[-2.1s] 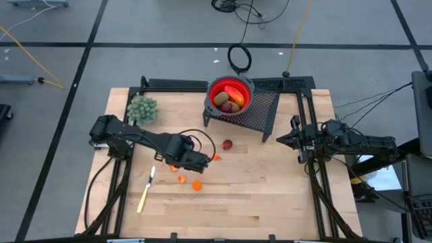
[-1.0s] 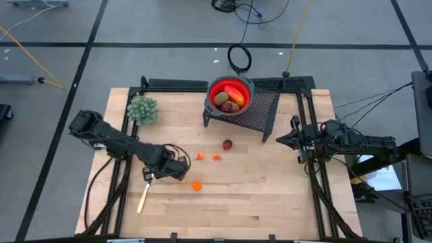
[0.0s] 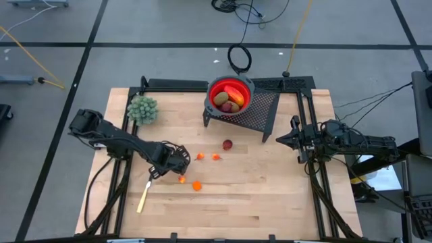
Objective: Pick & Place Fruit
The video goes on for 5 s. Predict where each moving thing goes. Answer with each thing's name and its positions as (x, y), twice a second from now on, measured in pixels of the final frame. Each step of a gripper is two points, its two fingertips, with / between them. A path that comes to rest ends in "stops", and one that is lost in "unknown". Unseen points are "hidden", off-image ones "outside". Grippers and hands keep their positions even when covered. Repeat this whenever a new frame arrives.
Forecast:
small orange-red cherry: hidden hidden hidden hidden hidden hidden (204, 156) (200, 159) (193, 164) (196, 147) (200, 123)
robot's left gripper: (168, 168)/(179, 161) (167, 169)/(176, 163) (169, 171)/(178, 164) (170, 171)/(178, 166) (172, 169)/(176, 167) (187, 156)/(191, 156) (213, 153)/(214, 157) (203, 159)/(201, 166) (197, 164)/(194, 171) (201, 132)/(201, 137) (202, 117)/(206, 121)

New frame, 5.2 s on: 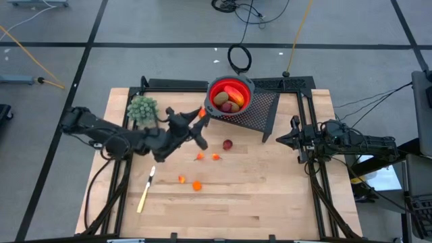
small orange-red cherry: (202, 113) (208, 95) (216, 86) (222, 92) (222, 97) (221, 101) (219, 106) stops
robot's left gripper: (204, 109)/(209, 113) (209, 89)/(214, 93) (218, 81)/(222, 85) (226, 88)/(229, 91) (223, 98)/(226, 101) (222, 98)/(225, 102) (221, 93)/(226, 99) (224, 118)/(227, 124) (216, 150)/(219, 154) (210, 160)/(214, 165) (200, 158)/(204, 162)

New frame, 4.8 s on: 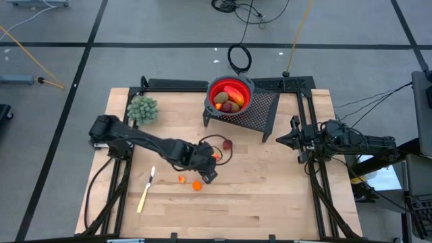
robot's left gripper: (205, 162)/(209, 166) (196, 152)/(202, 158) (189, 148)/(198, 159) (193, 147)/(202, 158) (194, 147)/(203, 157) (195, 147)/(202, 156) (197, 147)/(202, 154) (198, 150)/(201, 153) (200, 151)/(203, 154) (217, 150)/(219, 154) (230, 151)/(229, 156)

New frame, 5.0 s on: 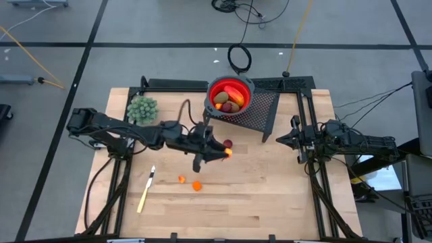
robot's left gripper: (230, 151)/(229, 156) (221, 153)/(218, 158) (225, 140)/(222, 143) (230, 153)/(229, 156) (228, 156)/(228, 159) (226, 158)/(226, 161) (226, 158)/(227, 160) (228, 155)/(228, 157) (228, 154)/(228, 157) (228, 153)/(228, 156) (228, 148)/(230, 152)
robot's right gripper: (276, 140)/(276, 140) (276, 140)/(276, 140) (276, 140)/(276, 140) (273, 144)/(273, 144) (256, 150)/(255, 147) (243, 159)/(240, 151) (232, 161)/(226, 149) (227, 166)/(221, 154) (226, 164)/(221, 155) (225, 162)/(222, 156) (225, 160)/(222, 155)

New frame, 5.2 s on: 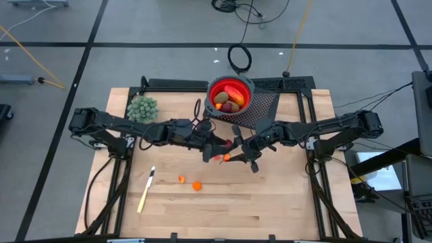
small orange-red cherry: (227, 157) (229, 157) (238, 143) (241, 119) (243, 97) (242, 92) (236, 92) (235, 92) (235, 93) stops
robot's left gripper: (228, 143)/(230, 150) (227, 134)/(230, 143) (227, 131)/(230, 137) (227, 135)/(228, 137) (228, 138)/(228, 138) (227, 138)/(227, 138) (225, 140)/(225, 140) (220, 139)/(220, 139) (206, 138)/(206, 138) (185, 132)/(185, 132) (173, 129)/(173, 129)
robot's right gripper: (225, 161)/(222, 155) (227, 160)/(225, 155) (236, 146)/(235, 140) (239, 119)/(239, 113) (239, 98)/(241, 93) (241, 92)/(239, 91) (234, 91)/(232, 90) (231, 92)/(231, 89) (232, 92)/(233, 89) (233, 96)/(234, 92) (233, 99)/(234, 95)

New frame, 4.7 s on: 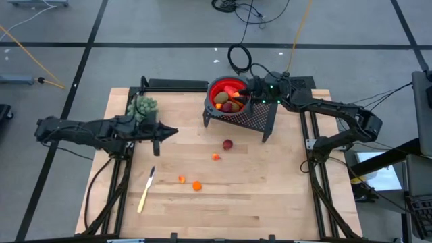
small orange-red cherry: (236, 96) (236, 97) (240, 104) stops
robot's left gripper: (179, 131)/(179, 131) (172, 129)/(172, 129) (172, 129)/(172, 129) (172, 129)/(172, 130) (173, 130)/(173, 131) (173, 130)/(173, 130) (176, 126)/(176, 127) (190, 133)/(190, 133) (202, 142)/(202, 142) (203, 157)/(203, 157) (195, 166)/(195, 166)
robot's right gripper: (232, 97)/(234, 93) (233, 99)/(234, 95) (233, 100)/(235, 95) (233, 97)/(234, 94) (241, 105)/(241, 105) (254, 109)/(254, 109) (264, 112)/(264, 112) (272, 120)/(272, 120) (279, 125)/(279, 125) (281, 128)/(281, 128) (278, 131)/(278, 131)

